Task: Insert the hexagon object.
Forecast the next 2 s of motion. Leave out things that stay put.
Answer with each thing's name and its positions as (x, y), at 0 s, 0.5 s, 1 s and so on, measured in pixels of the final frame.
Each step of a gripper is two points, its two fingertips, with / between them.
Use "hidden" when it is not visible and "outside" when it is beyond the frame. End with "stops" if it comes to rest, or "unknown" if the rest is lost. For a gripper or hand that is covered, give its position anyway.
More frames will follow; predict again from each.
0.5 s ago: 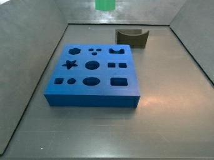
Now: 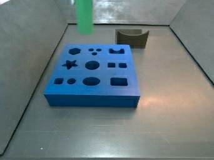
green hexagonal peg: (84, 14) (66, 32) (68, 33) (70, 39) (73, 45)
robot gripper: (76, 14)/(93, 14) (58, 30)/(74, 30) (59, 31)/(75, 32) (62, 37)/(77, 37) (65, 42)/(79, 42)

